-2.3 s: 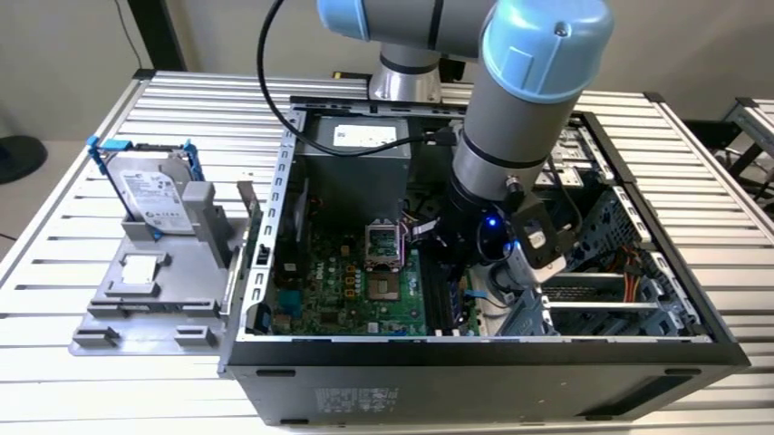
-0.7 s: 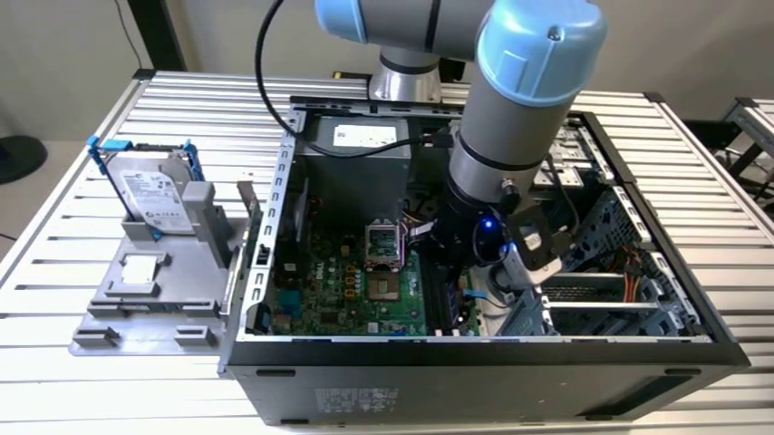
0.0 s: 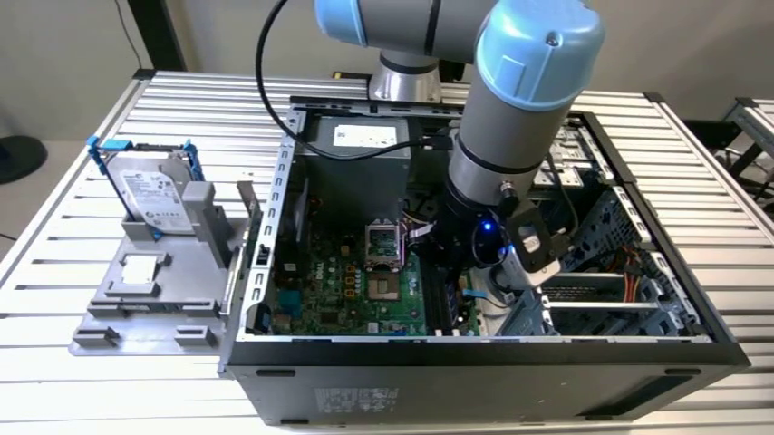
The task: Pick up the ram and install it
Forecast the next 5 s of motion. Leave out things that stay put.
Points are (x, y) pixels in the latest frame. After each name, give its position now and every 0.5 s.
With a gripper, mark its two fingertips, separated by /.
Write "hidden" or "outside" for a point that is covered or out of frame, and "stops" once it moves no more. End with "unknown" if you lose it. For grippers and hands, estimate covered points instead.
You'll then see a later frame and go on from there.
gripper: (449, 278)/(449, 278) (477, 274)/(423, 274) (486, 270)/(419, 269) (491, 260)/(422, 258) (492, 256)/(422, 255) (455, 261)/(455, 261) stops

